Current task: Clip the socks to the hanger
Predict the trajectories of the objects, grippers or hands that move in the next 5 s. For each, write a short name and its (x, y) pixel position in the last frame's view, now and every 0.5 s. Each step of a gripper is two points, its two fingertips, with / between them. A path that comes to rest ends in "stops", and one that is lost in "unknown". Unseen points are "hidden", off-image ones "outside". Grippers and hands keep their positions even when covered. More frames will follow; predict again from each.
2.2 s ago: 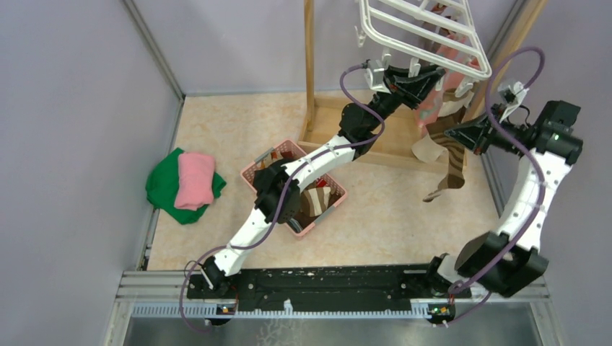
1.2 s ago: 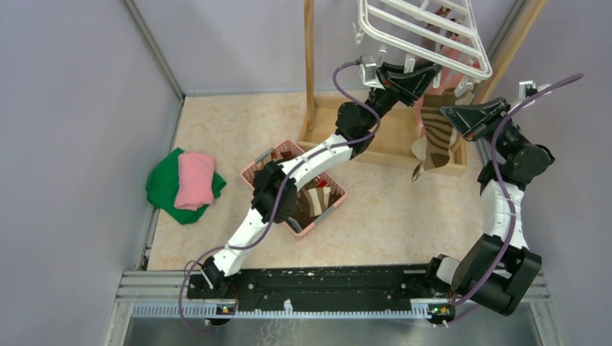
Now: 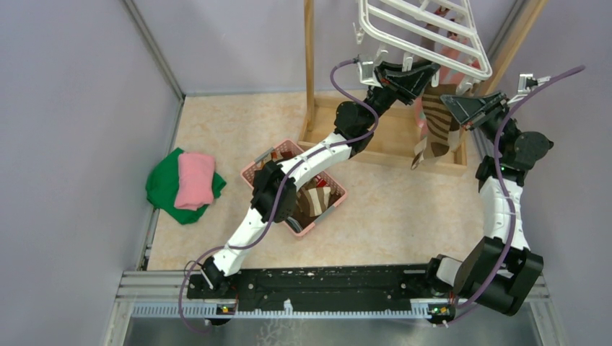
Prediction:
brown striped sock: (436, 123) (436, 120) (434, 118) (434, 116) (432, 117) (428, 118) (423, 116) stops
robot's left gripper: (434, 60)/(436, 63) (435, 60)/(437, 63) (435, 59)/(437, 62) (434, 58)/(437, 63) (431, 56)/(440, 69) (409, 79)/(422, 94) (374, 125)/(386, 143) (327, 159)/(341, 176) (316, 176)/(329, 189) (318, 184)/(327, 192) (319, 191)/(323, 195)
robot's right gripper: (442, 94)/(442, 94) (445, 89)/(445, 89) (439, 86)/(439, 86) (439, 86)/(439, 86) (439, 87)/(439, 87) (438, 98)/(444, 94) (423, 146)/(437, 132) (412, 180)/(425, 161) (413, 183)/(425, 166) (412, 184)/(424, 168) (409, 186)/(421, 170)

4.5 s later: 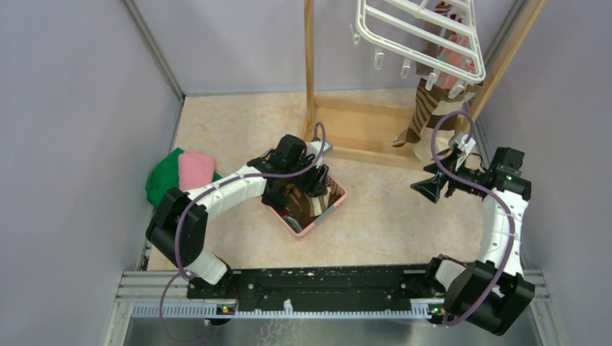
brown striped sock: (312, 201) (312, 201) (312, 201) (311, 200) (307, 191) (301, 180) stops
robot's left gripper: (317, 185)/(327, 193) (319, 192)/(323, 195) (316, 190)/(321, 194) (317, 191)/(325, 199) (316, 180)/(316, 180) (306, 158)/(306, 158) (278, 157)/(285, 158) (280, 150)/(293, 154) (309, 186)/(320, 191) (295, 191)/(307, 193) (302, 188)/(302, 188)

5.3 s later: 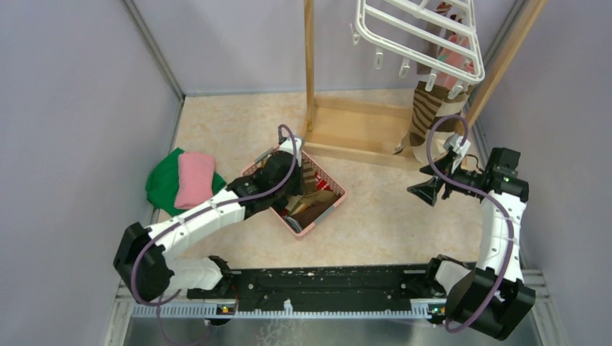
brown striped sock: (301, 174) (328, 171) (362, 178) (374, 192) (375, 194) (375, 195) (376, 196) (376, 196) (373, 197) (369, 198) (369, 199)
robot's left gripper: (303, 180)/(303, 180) (336, 160)/(336, 160) (368, 167)/(368, 167) (377, 177)/(377, 177) (381, 177)/(381, 177) (351, 172)/(353, 179) (359, 181)/(362, 213) (372, 181)/(374, 194) (374, 181)/(374, 181) (365, 182)/(365, 182) (365, 191)/(365, 191)
robot's right gripper: (408, 187)/(419, 170) (395, 205)/(401, 172) (392, 195)/(397, 161) (388, 189)/(389, 166) (384, 182)/(384, 182) (385, 178)/(385, 177) (383, 177)/(383, 176) (383, 179)/(383, 178) (383, 180)/(383, 180) (383, 184)/(383, 176) (383, 187)/(383, 175)

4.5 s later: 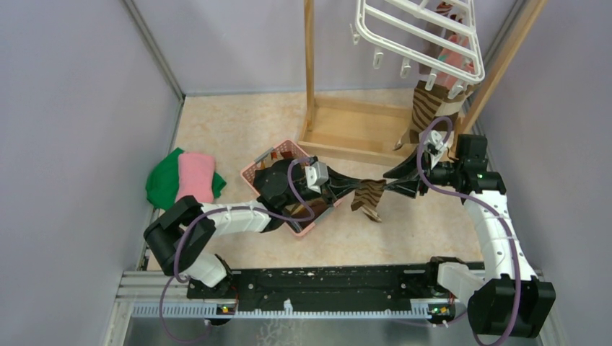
brown striped sock: (368, 198) (369, 199) (369, 201) (369, 201) (370, 201) (371, 203) (372, 202) (369, 191) (368, 179) (370, 176) (374, 178)
robot's left gripper: (365, 183)/(365, 183) (365, 191)/(365, 191) (366, 192)/(366, 192) (361, 186)/(361, 188) (346, 167)/(348, 193) (373, 156)/(379, 178) (375, 175)/(377, 181) (369, 175)/(369, 175) (371, 161)/(371, 161) stops
robot's right gripper: (383, 185)/(383, 175) (383, 187)/(383, 176) (382, 183)/(382, 181) (382, 181)/(382, 180) (382, 181)/(382, 180) (382, 181)/(382, 180) (382, 181)/(382, 180) (382, 191)/(381, 170) (380, 183)/(378, 152) (373, 186)/(367, 157) (368, 178)/(365, 165)

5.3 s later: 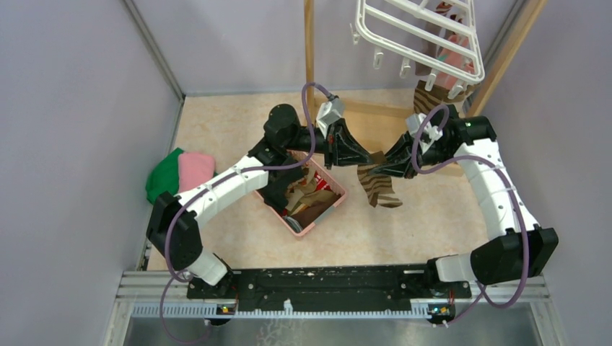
brown striped sock: (378, 181) (379, 177) (380, 168) (384, 170) (396, 172) (406, 170) stops
robot's left gripper: (373, 160)/(373, 160) (372, 152)/(372, 152) (369, 143)/(369, 143) (366, 139)/(367, 143) (347, 116)/(356, 147) (378, 91)/(383, 118) (381, 89)/(387, 117) (388, 74)/(397, 98) (396, 58)/(403, 81) (401, 51)/(407, 73) (407, 49)/(412, 71)
robot's right gripper: (367, 171)/(367, 170) (368, 164)/(367, 163) (368, 153)/(367, 152) (373, 153)/(373, 152) (387, 154)/(387, 153) (400, 150)/(401, 149) stops

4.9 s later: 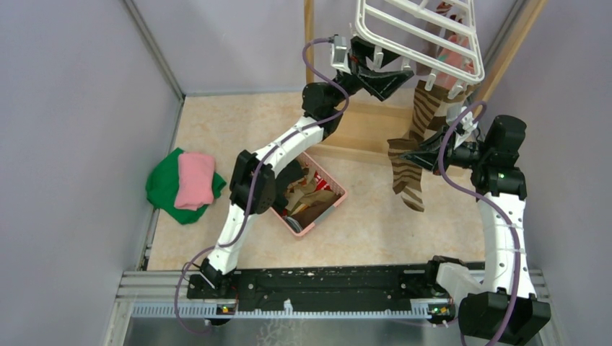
brown striped sock: (406, 172) (406, 172) (406, 172) (406, 172) (402, 158) (397, 140) (395, 130) (395, 126) (393, 122) stops
robot's left gripper: (406, 49)/(411, 70) (409, 52)/(415, 72) (410, 54)/(415, 72) (412, 60)/(413, 65) stops
robot's right gripper: (400, 153)/(400, 152) (400, 153)/(400, 152) (400, 153)/(400, 152) (400, 153)/(400, 152) (403, 136)/(404, 136) (395, 115)/(395, 114) (396, 104)/(396, 104) (395, 101)/(396, 100) (395, 99)/(395, 98) (395, 97)/(395, 97) (398, 92)/(398, 92)

